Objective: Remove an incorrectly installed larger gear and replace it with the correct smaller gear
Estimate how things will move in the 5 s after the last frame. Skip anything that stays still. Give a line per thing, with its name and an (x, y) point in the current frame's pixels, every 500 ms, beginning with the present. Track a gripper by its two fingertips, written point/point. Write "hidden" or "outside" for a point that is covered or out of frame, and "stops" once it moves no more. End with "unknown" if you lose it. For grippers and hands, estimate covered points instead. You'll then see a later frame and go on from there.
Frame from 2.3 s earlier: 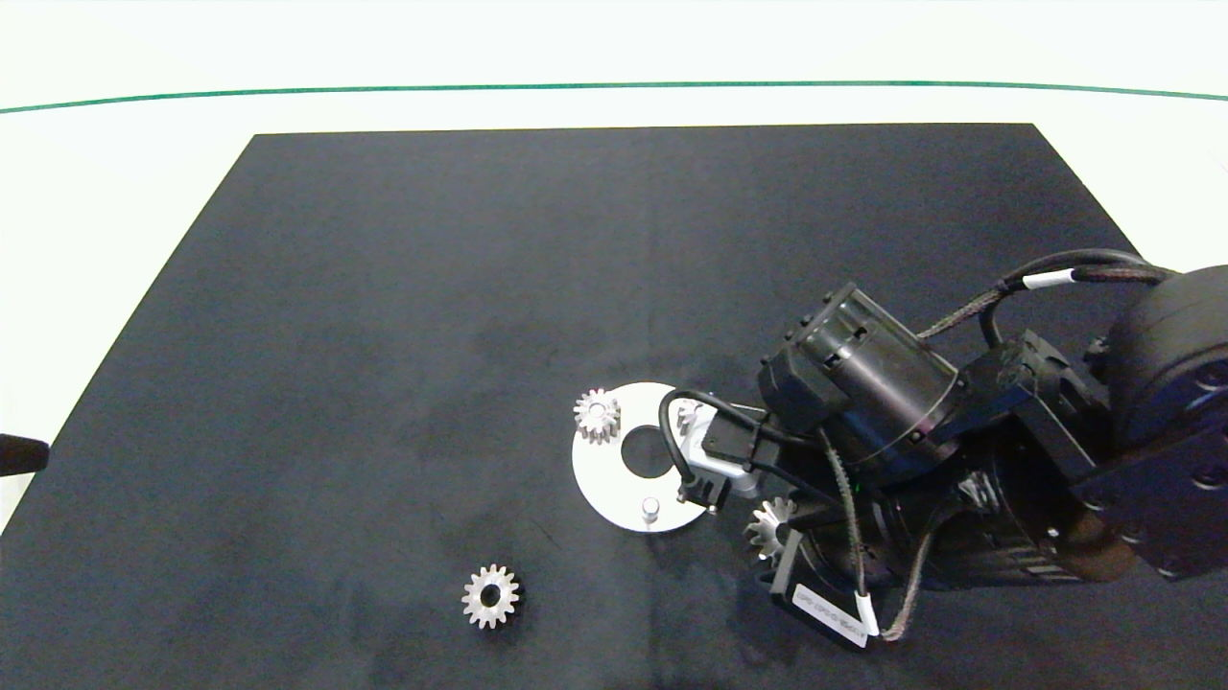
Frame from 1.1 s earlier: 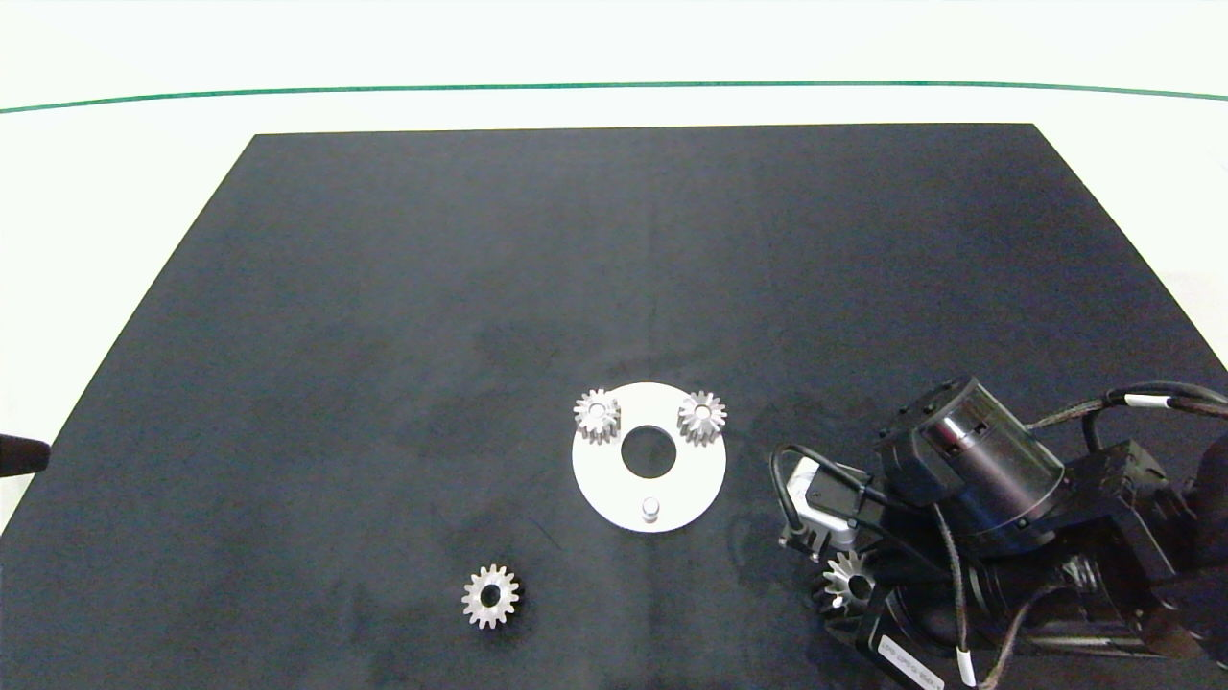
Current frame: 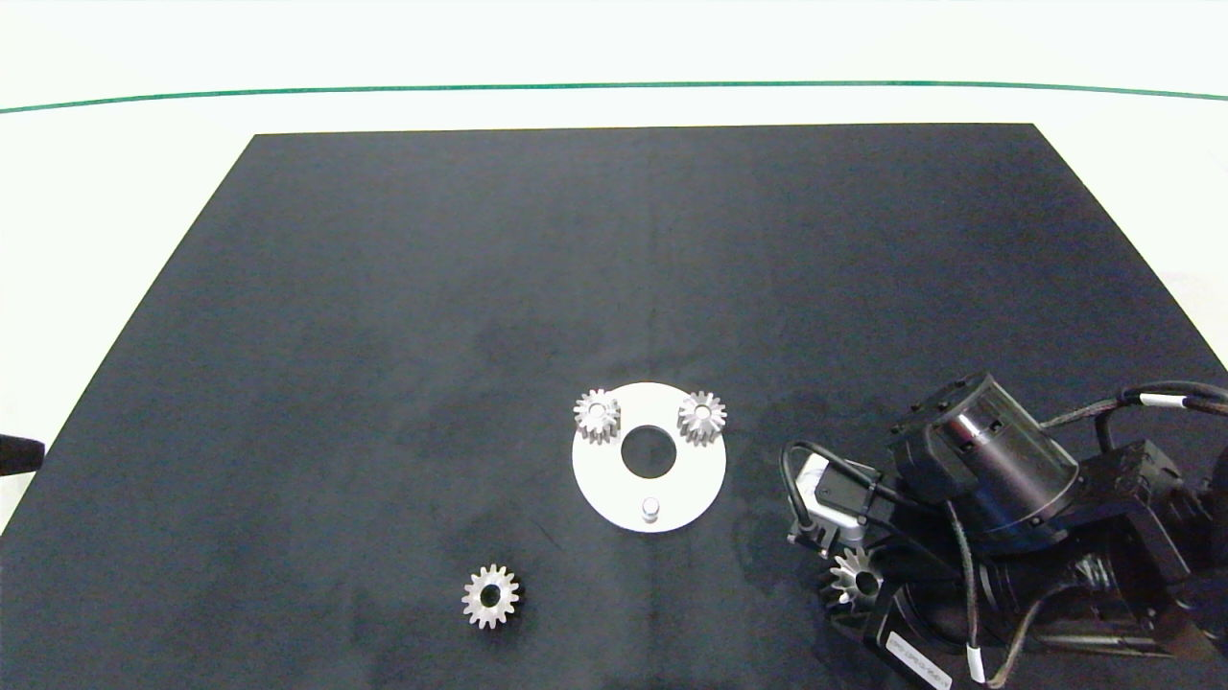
robot's left gripper: outside/(23, 453) outside/(23, 453) outside/(23, 453) outside/(57, 470) (32, 507)/(198, 507) (217, 524)/(372, 532) (332, 561)/(480, 572) (380, 581)/(521, 586) (413, 577)/(549, 575) (419, 585)/(552, 584) (416, 599)/(545, 599)
robot's right gripper: (855, 577)/(855, 577) (829, 636)/(878, 527) (836, 623)/(889, 513) (941, 544)/(1037, 455) (1072, 447)/(1217, 412) (1088, 443)/outside (1091, 445)/outside (1092, 448)/outside (1093, 451)/outside stops

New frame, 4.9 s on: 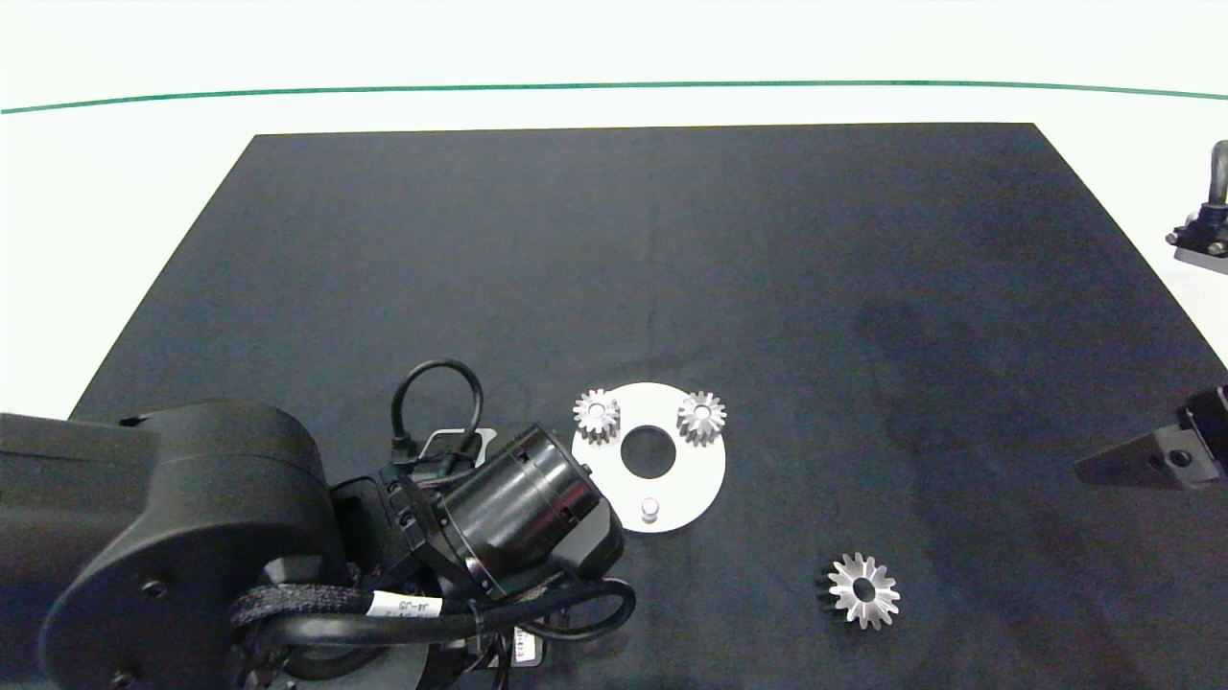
robot's left gripper: (416, 597)/(546, 598) (436, 594)/(544, 593) (451, 597)/(539, 595) (465, 598)/(532, 596) (477, 596)/(525, 595) (486, 595)/(526, 593) (493, 598)/(517, 598) (506, 562)/(524, 564) (536, 506)/(553, 510) (552, 512)/(569, 517) (593, 501)/(611, 507)
robot's right gripper: (1089, 458)/outside (1088, 459)/outside (1085, 461)/outside (1084, 461)/(1226, 422) (1083, 462)/(1226, 422) (1081, 462)/(1223, 422) (1087, 409)/outside (1073, 457)/(1214, 418) (1083, 460)/(1226, 420) (1098, 460)/outside (1151, 451)/outside

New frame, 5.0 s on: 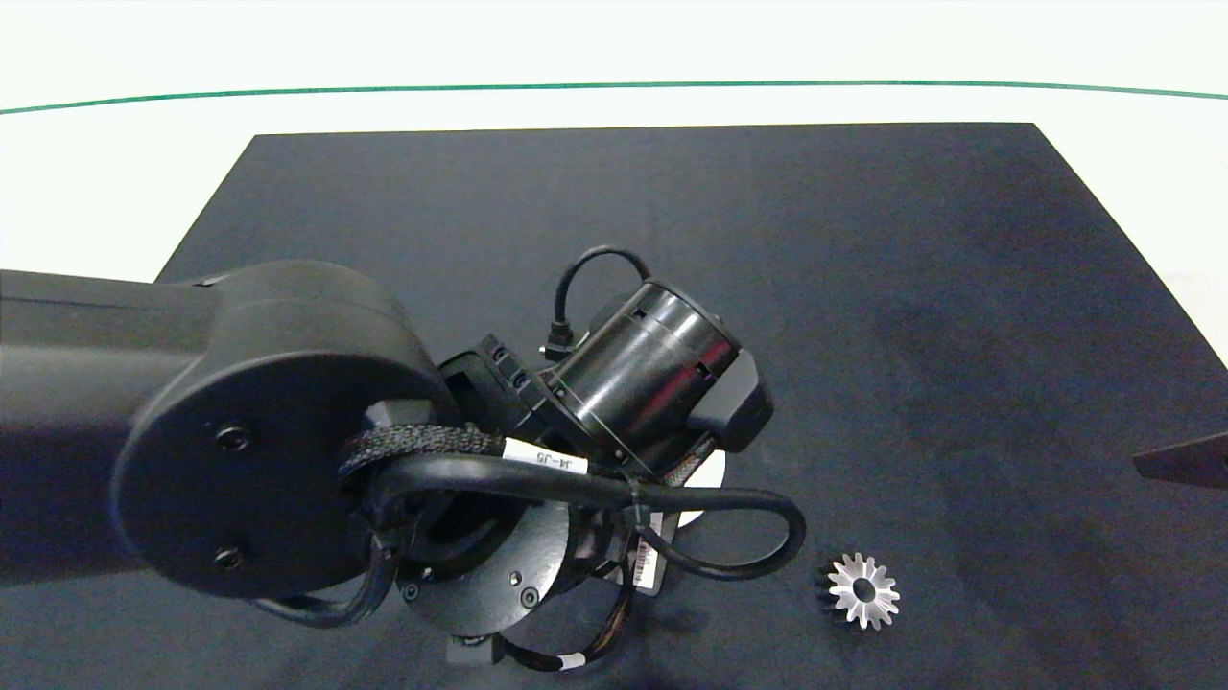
robot's left gripper: (593, 501)/(611, 507) (607, 486)/(624, 493) (621, 497)/(637, 505) (634, 501)/(650, 509) (641, 498)/(657, 505) (593, 481)/(705, 532) (590, 481)/(704, 532) (475, 476)/(605, 516) (233, 441)/(399, 434) (174, 438)/(340, 421) (220, 452)/(380, 441)
robot's right gripper: (1151, 451)/outside (1173, 448)/outside (1172, 448)/outside (1171, 450)/outside (1173, 449)/outside (1173, 449)/outside (1171, 450)/outside (1158, 435)/outside (1132, 444)/outside (1085, 460)/(1221, 422) (1071, 441)/(1207, 406)

